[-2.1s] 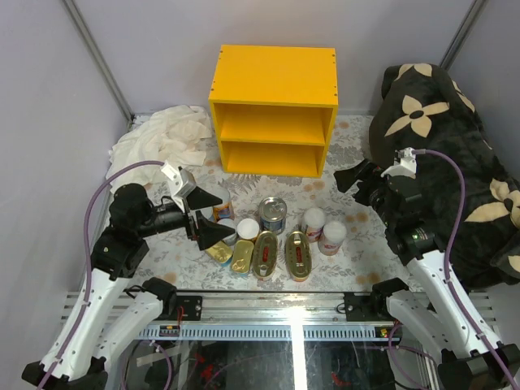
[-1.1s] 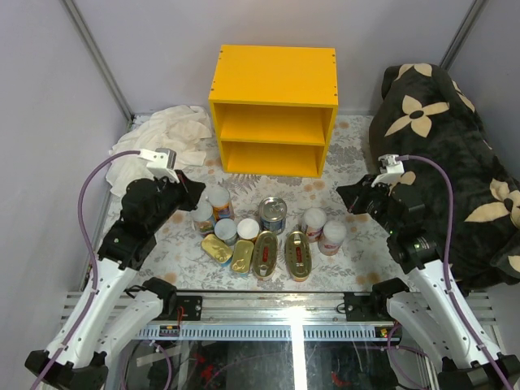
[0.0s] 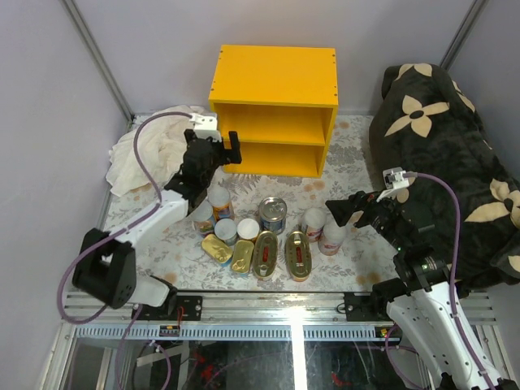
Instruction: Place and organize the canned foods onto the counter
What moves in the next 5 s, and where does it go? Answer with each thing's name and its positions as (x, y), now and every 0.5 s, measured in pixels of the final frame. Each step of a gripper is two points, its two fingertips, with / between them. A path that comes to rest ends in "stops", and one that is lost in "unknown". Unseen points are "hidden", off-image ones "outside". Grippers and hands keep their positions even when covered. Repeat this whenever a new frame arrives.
yellow shelf unit: (274, 110) (274, 110) (272, 112) (267, 121) (264, 131) (264, 134) stops
robot's left gripper: (207, 140)/(236, 141) (208, 120)/(221, 119) (214, 124)/(218, 125) (211, 135)/(215, 136) (209, 144)/(213, 145) (208, 147)/(212, 148) stops
robot's right gripper: (327, 201)/(349, 196) (327, 201)/(350, 196) (327, 202)/(348, 198) (328, 205)/(351, 203) (323, 199)/(348, 199) (320, 183)/(343, 186) (316, 188)/(338, 188) (293, 207)/(307, 203) (311, 171)/(330, 172) (311, 193)/(338, 193) (300, 185)/(315, 179)

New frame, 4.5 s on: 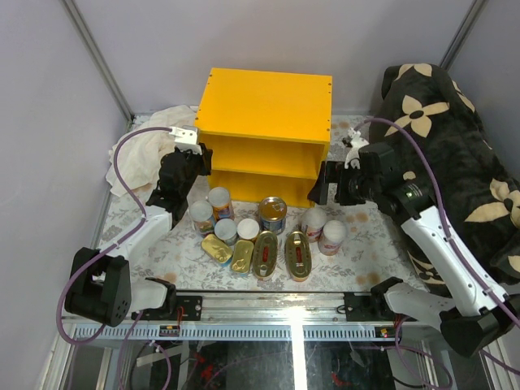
robot's left gripper: (208, 149)/(212, 150) (208, 150)/(212, 150) (207, 150)/(213, 151) (208, 151)/(213, 152) (208, 152)/(213, 152) (208, 152)/(214, 152) (208, 152)/(214, 152) (209, 151)/(215, 152) (208, 152)/(214, 153) (199, 165)/(205, 165) (199, 168)/(206, 167)
robot's right gripper: (309, 196)/(335, 195) (303, 182)/(320, 177) (331, 166)/(364, 169) (306, 205)/(326, 196) (312, 174)/(340, 171) (302, 204)/(321, 193) (340, 177)/(370, 180) (328, 216)/(356, 212) (316, 225)/(342, 218) (314, 217)/(341, 210) (310, 194)/(338, 189)

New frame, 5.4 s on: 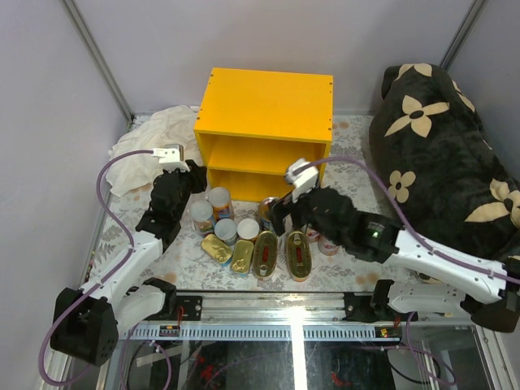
tall white can with red label: (313, 224) (313, 224) (313, 224) (313, 224) (312, 224) (311, 222) (310, 220) (310, 219) (307, 201) (295, 147) (294, 101)
tall white can with red label: (332, 238) (332, 238) (332, 239) (332, 241) (332, 245) (332, 245) (332, 246) (334, 248) stops
robot's left gripper: (197, 167)/(205, 166) (196, 168)/(207, 167) (188, 171)/(215, 169) stops
robot's right gripper: (267, 210)/(293, 190) (294, 210)/(323, 197) (299, 219)/(326, 209) (300, 226)/(327, 217) (303, 225)/(324, 218) (292, 217)/(316, 209) (293, 220)/(319, 212) (296, 222)/(315, 216) (296, 213)/(315, 204) (289, 155)/(312, 144) (275, 101)/(300, 91)

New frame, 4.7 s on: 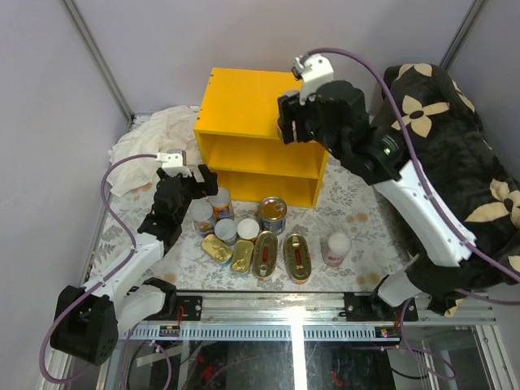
yellow shelf unit: (264, 136) (264, 136) (264, 136) (264, 136) (264, 136) (264, 136) (264, 137) (266, 139) (270, 140) (273, 142) (275, 143)
tall white can with red label: (288, 115) (300, 88) (302, 82) (304, 79) (303, 79) (300, 78) (298, 78) (298, 78) (301, 78) stops
robot's left gripper: (189, 175)/(216, 172) (189, 175)/(216, 173) (189, 176)/(216, 174) (190, 170)/(216, 169) (198, 155)/(223, 155) (207, 153)/(218, 154) (209, 158)/(212, 158) (212, 163)/(215, 163) (216, 166)/(219, 167) stops
robot's right gripper: (281, 120)/(306, 110) (285, 88)/(310, 81) (286, 102)/(318, 94) (293, 101)/(323, 95) (294, 100)/(316, 96) (293, 105)/(311, 101) (289, 107)/(304, 104) (280, 111)/(295, 107) (269, 117)/(283, 112) (249, 122)/(272, 112) (281, 110)/(316, 102)

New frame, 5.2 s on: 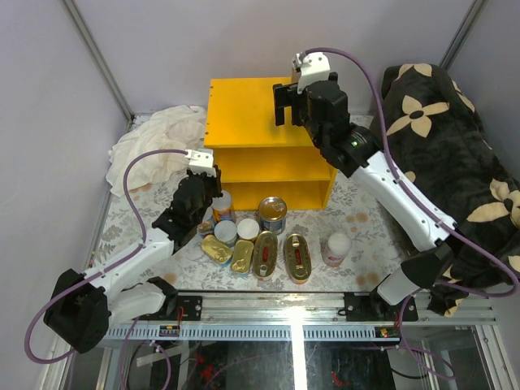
tall white can with red label: (304, 79) (303, 79) (299, 79) (290, 80) (243, 77) (226, 76) (228, 76) (225, 73) stops
robot's right gripper: (279, 102)/(313, 94) (287, 101)/(321, 93) (283, 96)/(315, 88) (275, 95)/(298, 88) (230, 95)/(251, 86) (211, 96)/(237, 84) (222, 104)/(247, 92) (218, 98)/(240, 88) (215, 95)/(237, 85) (259, 138)/(288, 127) (318, 215)/(347, 217)

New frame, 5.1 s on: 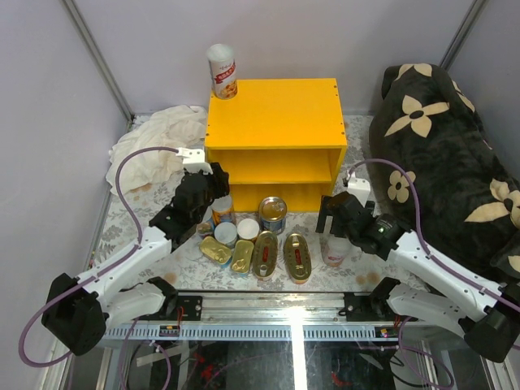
tall white can with red label: (336, 249) (336, 248) (327, 238) hidden hidden (308, 202) (292, 177) (265, 132) (258, 104) (263, 97) (266, 99)
robot's left gripper: (216, 175)/(228, 174) (213, 174)/(240, 172) (215, 172)/(242, 170) (216, 172)/(243, 170) (216, 172)/(244, 170) (216, 172)/(244, 170) (217, 171)/(244, 169) (220, 176)/(246, 174) stops
robot's right gripper: (321, 221)/(350, 225) (326, 244)/(353, 249) (313, 231)/(335, 230) (310, 237)/(336, 234) (307, 235)/(331, 230) (309, 231)/(328, 225) (286, 189)/(306, 177) (259, 153)/(281, 140) (251, 108)/(275, 97) (255, 105)/(278, 96) (254, 72)/(287, 60)

